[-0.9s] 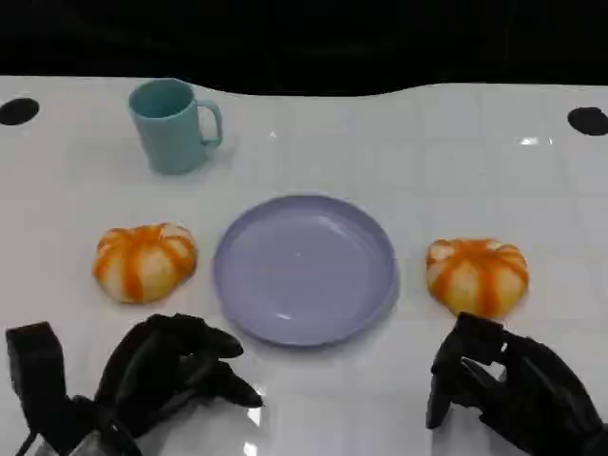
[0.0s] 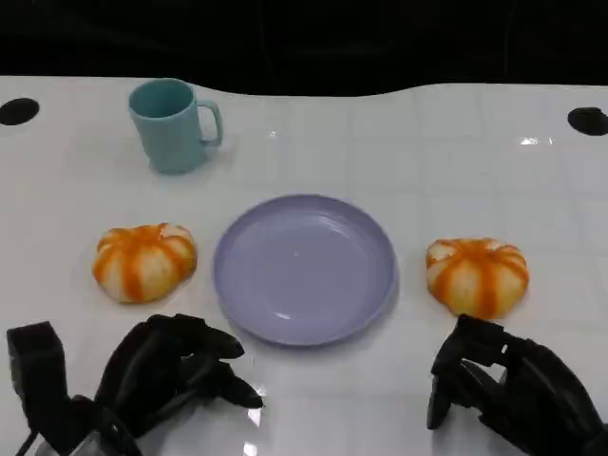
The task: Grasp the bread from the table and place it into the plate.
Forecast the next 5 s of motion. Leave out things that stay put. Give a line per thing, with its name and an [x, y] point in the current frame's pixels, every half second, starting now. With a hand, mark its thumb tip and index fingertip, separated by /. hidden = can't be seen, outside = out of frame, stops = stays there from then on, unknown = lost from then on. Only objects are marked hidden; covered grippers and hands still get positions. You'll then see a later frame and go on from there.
orange striped bread: [477, 277] [477, 277] [477, 277] [477, 277] [477, 277] [477, 277] [478, 276] [479, 274] [475, 266] [469, 254] [458, 241]
right black robot hand: [432, 427]/[436, 375] [432, 410]/[426, 358] [444, 376]/[410, 309] [449, 364]/[423, 255] [461, 344]/[435, 235] [469, 328]/[444, 220] [466, 324]/[445, 229] [462, 320]/[446, 238] [456, 311]/[444, 242] [448, 299]/[440, 242] [437, 286]/[430, 236]

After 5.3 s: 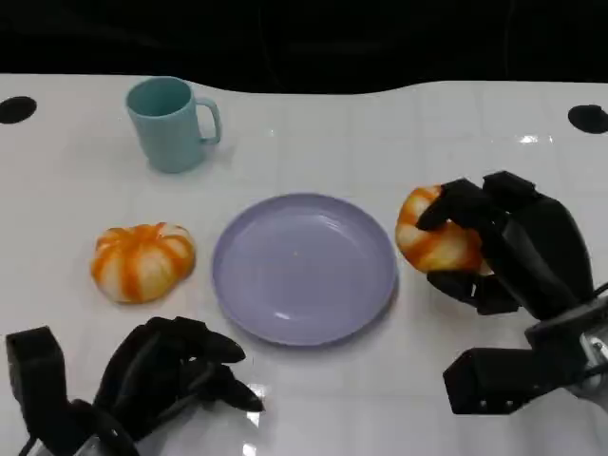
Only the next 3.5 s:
orange striped bread: [446, 231] [384, 251] [338, 268] [318, 277] [312, 291] stops
right black robot hand: [427, 276]/[419, 226] [375, 293]/[356, 244] [333, 304]/[309, 257] [317, 301]/[287, 246] [331, 307]/[295, 237] [363, 328]/[327, 255] [395, 363]/[372, 310] [426, 381]/[421, 357]

